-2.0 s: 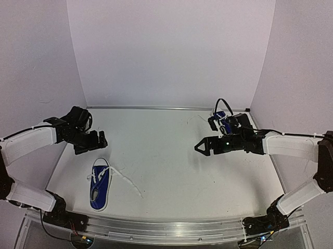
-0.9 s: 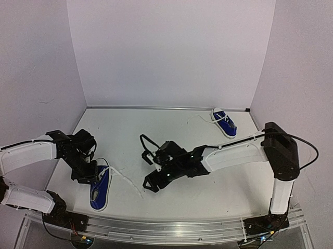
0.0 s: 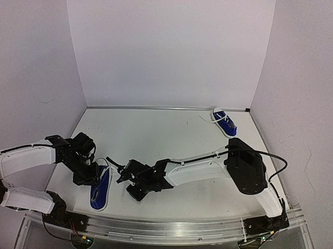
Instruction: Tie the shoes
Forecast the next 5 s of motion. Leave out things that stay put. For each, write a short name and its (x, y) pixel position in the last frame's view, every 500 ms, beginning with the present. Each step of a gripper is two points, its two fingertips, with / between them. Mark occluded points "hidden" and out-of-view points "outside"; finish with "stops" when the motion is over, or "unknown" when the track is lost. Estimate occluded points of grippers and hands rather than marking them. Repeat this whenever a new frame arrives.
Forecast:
blue sneaker with white toe cap: (100, 184) (100, 184) (100, 184) (100, 184) (100, 184) (100, 184) (100, 184) (103, 184) (104, 184) (105, 183) (131, 170)
white shoelace: (114, 175) (115, 176) (115, 176) (115, 179) (114, 179) (114, 179) (115, 179) (116, 179) (117, 179) (118, 179) (139, 165)
left gripper: (93, 185)/(96, 183) (100, 168)/(102, 167) (107, 161)/(108, 159) (86, 185)/(97, 180) (86, 188)/(96, 184) (87, 189)/(98, 185) (88, 190)/(102, 185) (92, 188)/(106, 184) (92, 189)/(104, 185) (96, 190)/(99, 188) (124, 177)/(125, 175)
right gripper: (132, 196)/(138, 201) (142, 186)/(147, 191) (161, 157)/(165, 161) (142, 171)/(152, 178) (130, 181)/(138, 187) (130, 182)/(137, 189) (133, 184)/(138, 190) (134, 186)/(139, 191) (134, 186)/(139, 191) (141, 188)/(144, 191) (174, 160)/(176, 163)

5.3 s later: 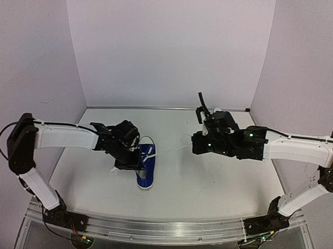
blue sneaker with white toe cap: (146, 163) (159, 170) (159, 170) (159, 170) (159, 170) (159, 170) (161, 170) stops
white shoelace: (150, 156) (161, 164) (161, 165) (161, 166) (161, 166) (161, 167) (162, 168) (161, 166) (154, 160) (145, 162) (146, 166)
left gripper: (139, 170)/(141, 168) (149, 172)/(156, 170) (125, 169)/(138, 165) (109, 172)/(125, 167) (113, 170)/(120, 167) (127, 167)/(129, 166) (144, 176)/(146, 174) (144, 171)/(145, 169) (130, 160)/(131, 158) (124, 156)/(124, 154) (130, 158)/(129, 156)
right gripper: (193, 144)/(194, 147) (212, 156)/(212, 159) (209, 165)/(210, 168) (200, 169)/(201, 171) (196, 170)/(197, 172) (191, 170)/(192, 172) (180, 166)/(182, 168) (178, 146)/(179, 149) (157, 131)/(159, 134) (123, 146)/(129, 150) (143, 137)/(153, 142)

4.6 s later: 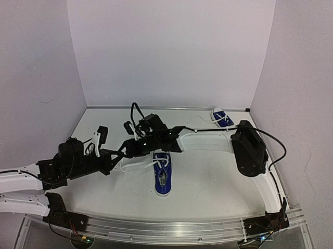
white shoelace: (144, 164) (146, 167) (147, 167) (146, 167) (148, 164) (149, 166) (150, 166) (152, 169) stops
left gripper: (124, 155)/(124, 153) (131, 159)/(131, 157) (138, 157)/(137, 155) (141, 154)/(140, 151) (140, 147)/(140, 145) (153, 153)/(153, 152) (158, 156)/(157, 154) (160, 162)/(159, 160) (163, 163)/(162, 161) stops
right gripper: (118, 152)/(125, 157) (149, 133)/(160, 138) (155, 155)/(164, 155) (159, 158)/(163, 159) (161, 156)/(165, 157) (162, 158)/(166, 159) (162, 157)/(166, 158) (162, 157)/(166, 158) (170, 153)/(173, 154) (170, 156)/(173, 158) (167, 161)/(169, 163)

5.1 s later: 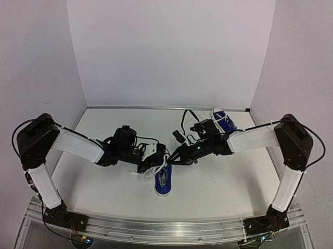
white shoelace: (153, 170) (153, 170) (153, 170) (153, 170) (151, 169) (152, 169) (153, 168) (157, 164) (165, 159) (164, 164) (164, 167)
left gripper: (165, 163)/(164, 161) (165, 163)/(164, 161) (165, 162)/(165, 160) (160, 164)/(161, 158) (130, 167)/(141, 165) (127, 177)/(134, 176) (132, 176)/(134, 174) (126, 163)/(128, 161) (113, 147)/(114, 145) (101, 155)/(102, 153) (97, 163)/(98, 161)
right gripper: (166, 161)/(169, 163) (166, 162)/(168, 164) (166, 162)/(167, 164) (167, 163)/(168, 165) (168, 163)/(169, 165) (168, 163)/(169, 164) (170, 161)/(171, 162) (187, 161)/(188, 162) (218, 163)/(218, 164) (228, 178)/(229, 180) (231, 179)/(232, 181)

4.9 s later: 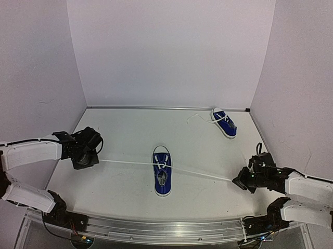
white shoelace: (164, 167) (164, 167) (159, 168) (156, 169) (155, 169) (156, 170) (159, 170) (160, 171) (160, 171) (160, 171) (164, 170)
left gripper: (95, 162)/(97, 160) (101, 167)/(102, 164) (100, 171)/(107, 169) (102, 161)/(104, 150) (106, 156)/(105, 141) (110, 155)/(110, 140) (114, 156)/(118, 141) (126, 166)/(135, 157) (139, 171)/(148, 168) (144, 171)/(149, 170) (153, 161)/(155, 159)
right gripper: (232, 180)/(233, 182) (229, 178)/(230, 180) (225, 174)/(231, 177) (214, 161)/(224, 166) (191, 171)/(201, 174) (193, 179)/(202, 181) (206, 180)/(214, 181) (207, 171)/(215, 175) (205, 172)/(214, 175) (205, 172)/(214, 176) (204, 176)/(213, 179)

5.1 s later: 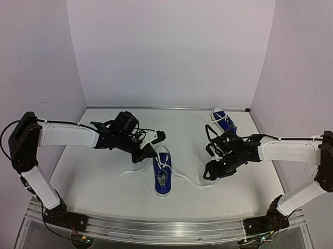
white shoelace: (165, 170) (165, 171) (165, 170) (164, 169) (161, 164) (154, 161) (151, 163) stops
left gripper: (156, 157)/(157, 155) (159, 159)/(160, 157) (159, 159)/(160, 157) (160, 159)/(161, 157) (160, 161)/(161, 158) (163, 161)/(163, 159) (163, 161)/(163, 159) (163, 160)/(164, 158) (164, 163)/(165, 161) stops
right gripper: (203, 177)/(213, 181) (204, 185)/(212, 186) (204, 184)/(210, 186) (203, 182)/(207, 185) (190, 153)/(192, 156) (156, 122)/(159, 124) (166, 131)/(176, 134) (172, 156)/(180, 160) (165, 157)/(172, 162) (163, 161)/(171, 165) (163, 161)/(169, 164)

